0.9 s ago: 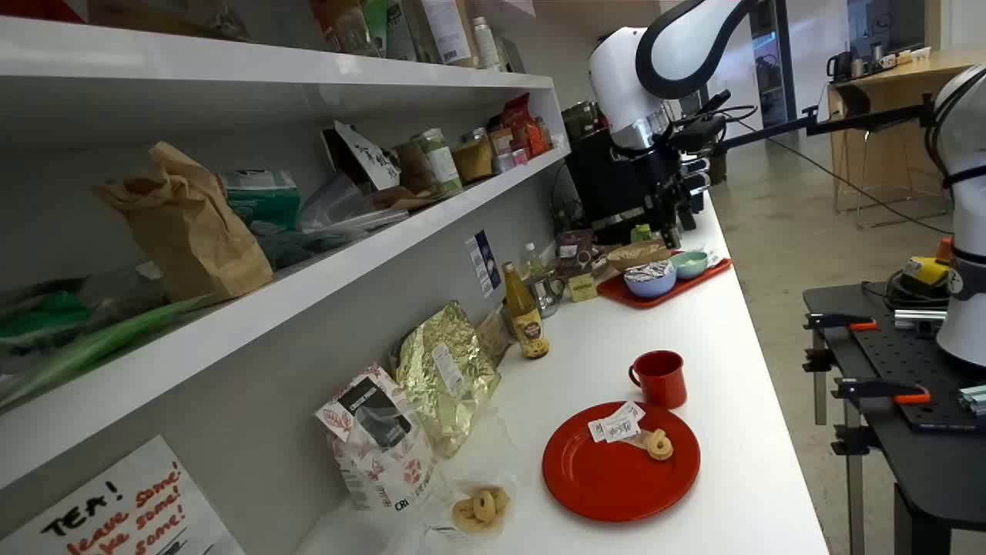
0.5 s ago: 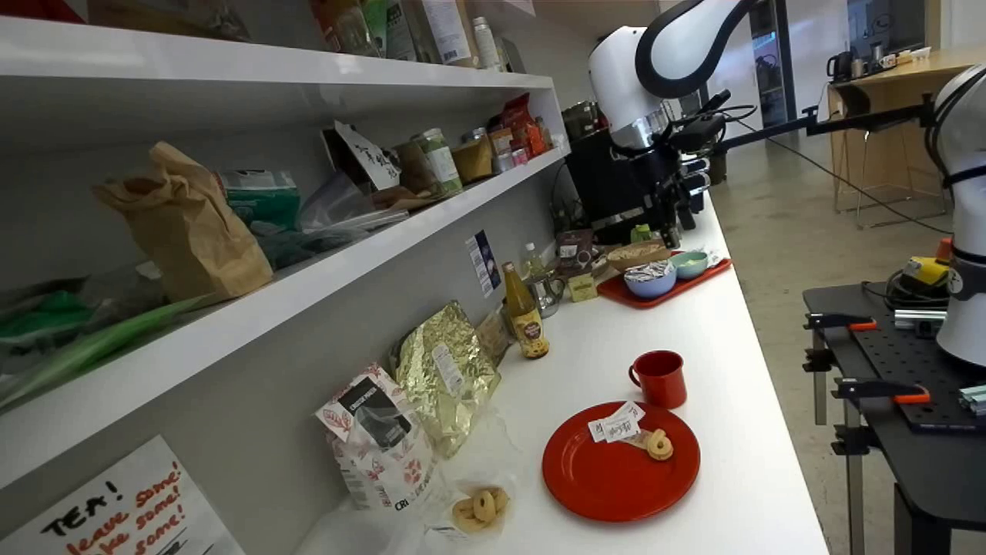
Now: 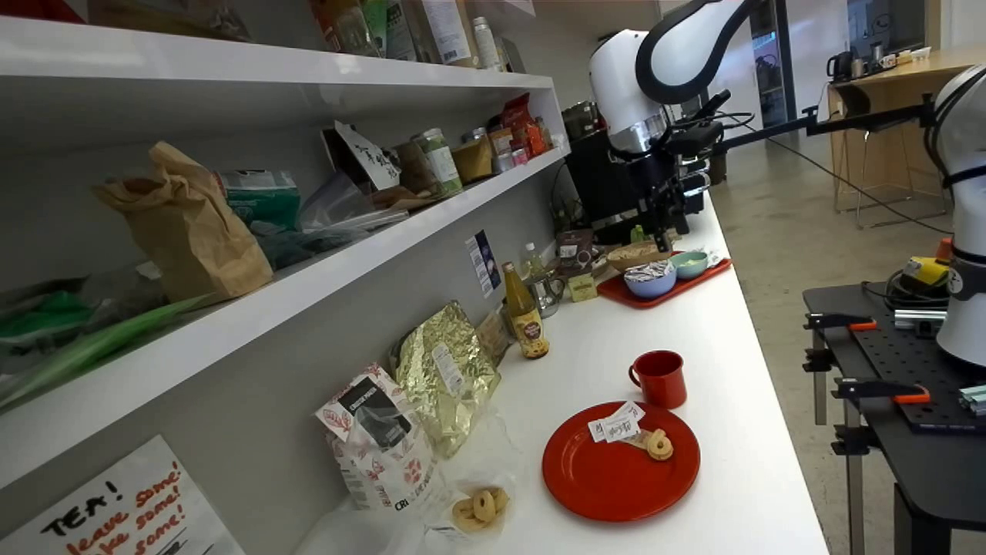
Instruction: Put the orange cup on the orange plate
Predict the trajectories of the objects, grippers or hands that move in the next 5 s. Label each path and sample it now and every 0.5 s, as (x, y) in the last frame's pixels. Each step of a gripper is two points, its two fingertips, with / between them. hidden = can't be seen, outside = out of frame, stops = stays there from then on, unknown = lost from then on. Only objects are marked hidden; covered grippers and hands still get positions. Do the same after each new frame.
red-orange mug: (659, 379) (659, 379) (659, 379) (659, 379) (659, 379) (659, 379) (659, 379) (659, 379) (662, 380) (653, 373) (635, 363)
gripper: (682, 235)/(666, 254) (670, 274)/(650, 293) (679, 313)/(659, 335) (672, 325)/(650, 346) (677, 344)/(655, 368) (677, 346)/(654, 370) (679, 344)/(656, 367) (688, 356)/(670, 374) (682, 368)/(678, 373) (673, 366)/(672, 368) (649, 347)/(647, 349)

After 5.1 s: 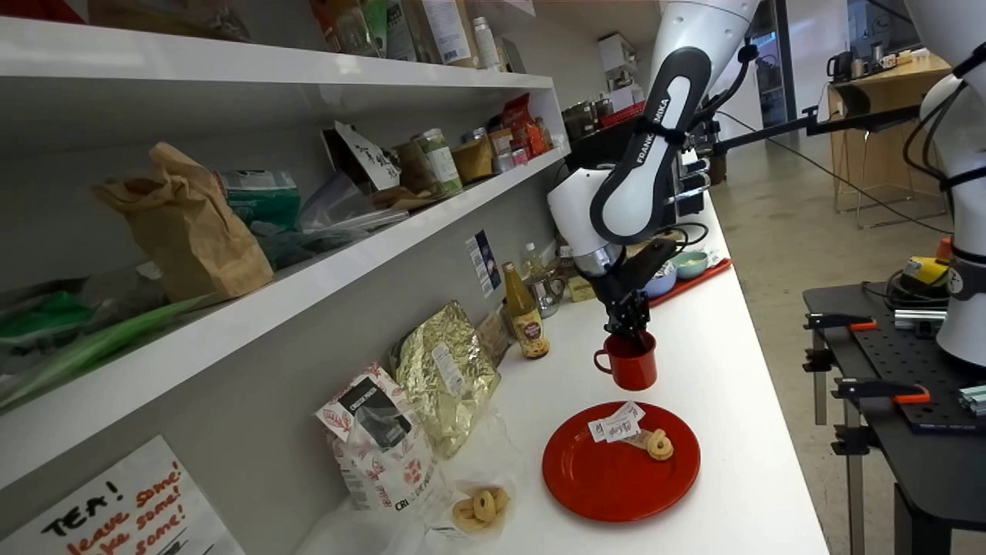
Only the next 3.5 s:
red-orange mug: (630, 361) (610, 377) (579, 405) (583, 425) (587, 445) (590, 458) stops
gripper: (645, 348)/(644, 350) (623, 360)/(621, 362) (596, 387)/(594, 390) (595, 415)/(594, 418) (604, 432)/(603, 435) (606, 439)/(605, 442) (609, 436)/(604, 448) (610, 426)/(600, 448)

